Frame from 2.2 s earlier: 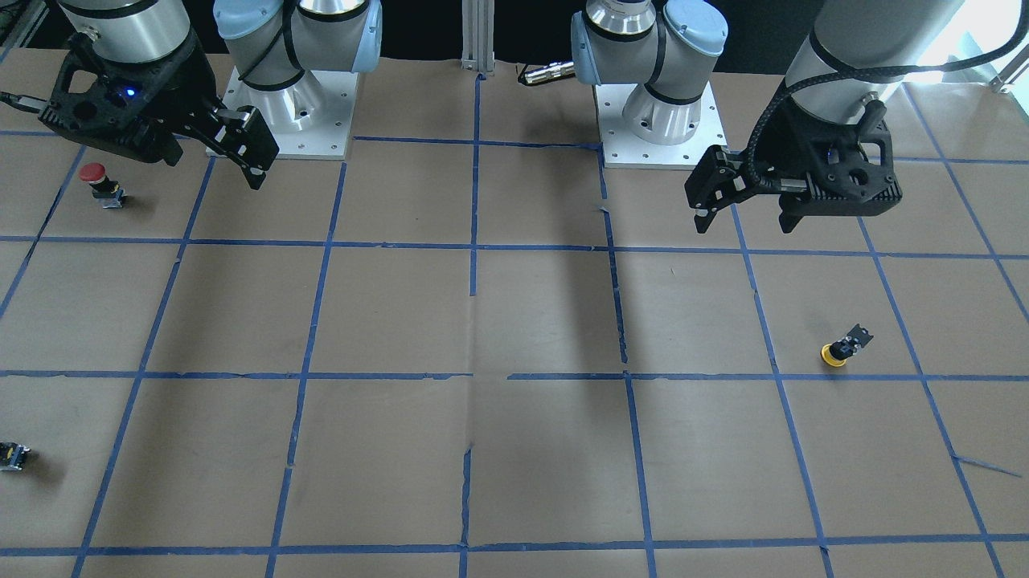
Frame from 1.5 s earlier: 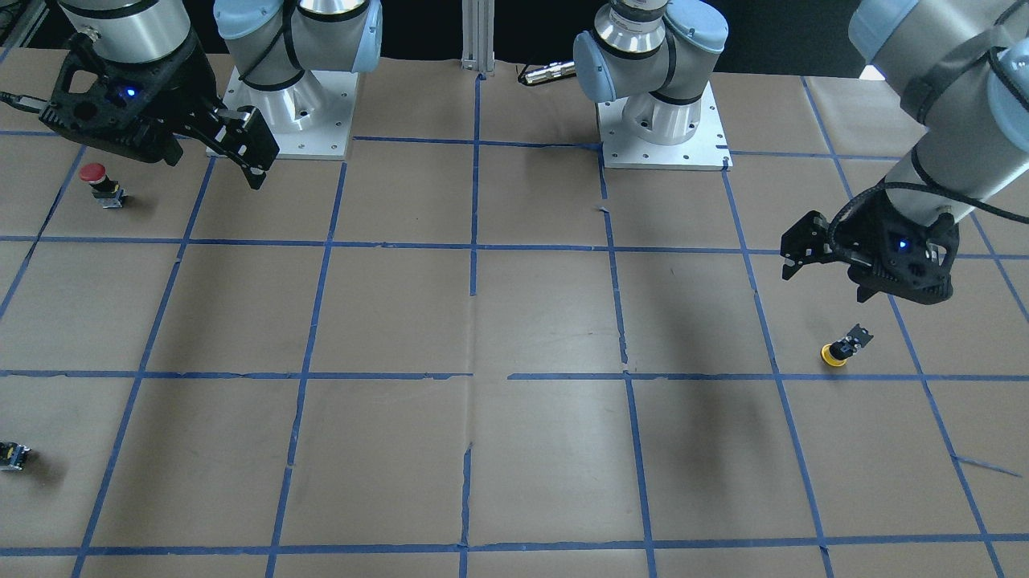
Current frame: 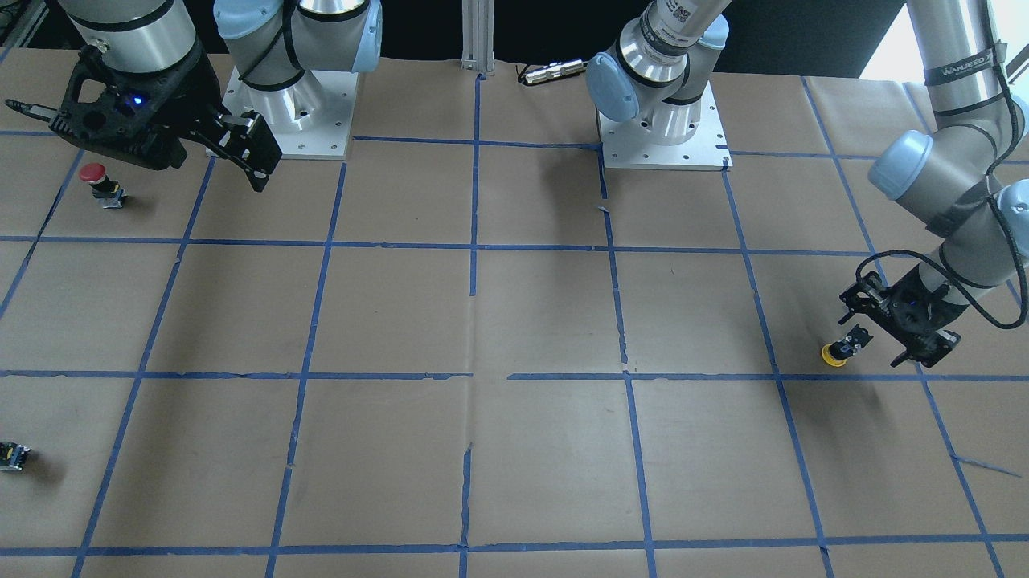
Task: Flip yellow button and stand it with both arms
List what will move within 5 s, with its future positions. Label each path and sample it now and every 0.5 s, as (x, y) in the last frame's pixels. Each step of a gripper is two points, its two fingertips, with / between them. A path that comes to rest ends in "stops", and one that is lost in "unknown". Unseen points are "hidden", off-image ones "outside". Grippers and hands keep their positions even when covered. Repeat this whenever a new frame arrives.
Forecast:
yellow push button: (846, 345) (846, 345) (805, 329) (730, 299) (633, 246) (517, 173) (475, 132) (445, 102) stops
robot's left gripper: (890, 361)/(843, 322) (875, 359)/(842, 332) (838, 344)/(823, 328) (765, 311)/(751, 293) (653, 249)/(640, 230) (529, 172)/(518, 150) (463, 111)/(456, 83) (455, 108)/(450, 80) stops
robot's right gripper: (259, 185)/(185, 163) (259, 185)/(184, 163) (258, 185)/(184, 163) (260, 186)/(185, 164) (258, 194)/(185, 172) (303, 214)/(244, 193) (327, 215)/(298, 185) (353, 154)/(348, 119) (410, 134)/(401, 97) (416, 125)/(411, 82) (420, 120)/(417, 82)

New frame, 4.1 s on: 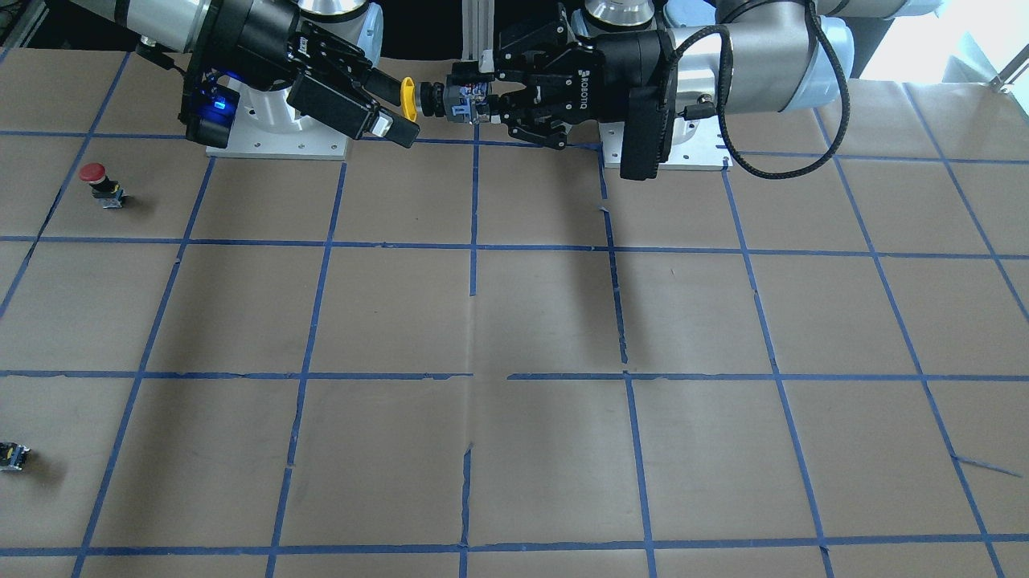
yellow push button: (445, 101) (445, 101) (445, 101) (434, 108) (403, 127) (344, 156) (232, 205) (126, 239) (62, 265) (54, 284) (47, 302)
robot's left gripper: (455, 104)/(449, 76) (455, 104)/(449, 75) (455, 104)/(449, 75) (455, 104)/(449, 76) (470, 120)/(456, 53) (496, 158)/(472, 97) (553, 228)/(511, 183) (694, 267)/(631, 247) (780, 248)/(705, 243) (784, 237)/(703, 234) (777, 226)/(695, 218)
robot's right gripper: (413, 135)/(404, 97) (416, 123)/(412, 80) (422, 120)/(418, 84) (426, 117)/(424, 97) (415, 126)/(414, 106) (316, 178)/(319, 159) (222, 220)/(209, 206) (111, 241)/(85, 235) (52, 269)/(17, 268) (47, 277)/(12, 277) (52, 307)/(18, 307)

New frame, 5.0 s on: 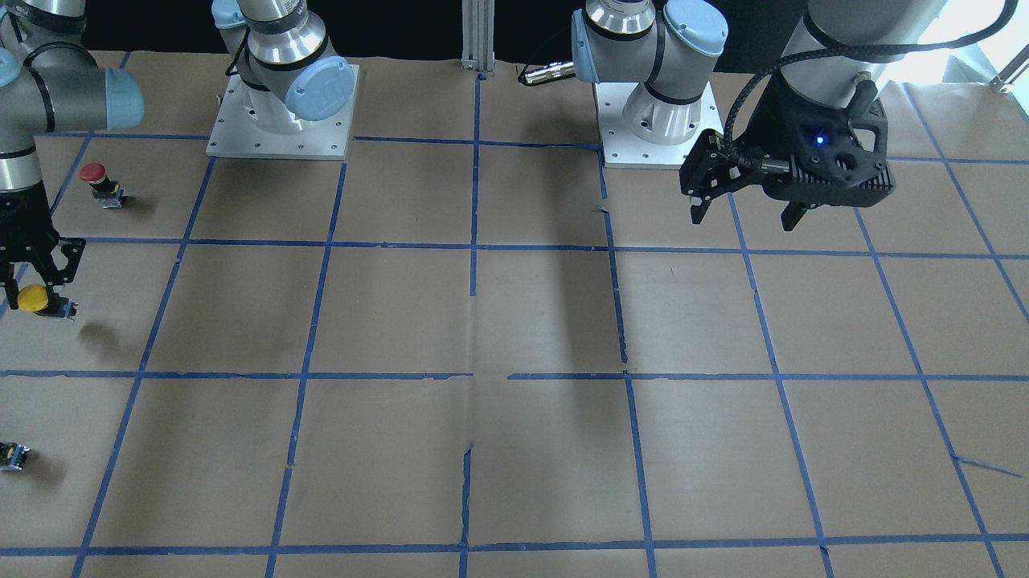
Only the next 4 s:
yellow push button: (47, 302) (52, 308) (58, 314) (67, 315) stops
robot's left gripper: (779, 226)/(697, 219) (768, 227)/(686, 213) (762, 227)/(682, 219) (786, 187)/(704, 187) (791, 193)/(705, 190) (772, 185)/(687, 178) (772, 178)/(687, 171) (784, 183)/(699, 178) (784, 181)/(699, 176)
robot's right gripper: (53, 303)/(19, 304) (55, 315)/(22, 315) (59, 315)/(26, 315) (74, 315)/(40, 316) (83, 301)/(15, 299) (78, 270)/(8, 267) (72, 232)/(4, 227) (198, 201)/(124, 192) (301, 162)/(225, 156)

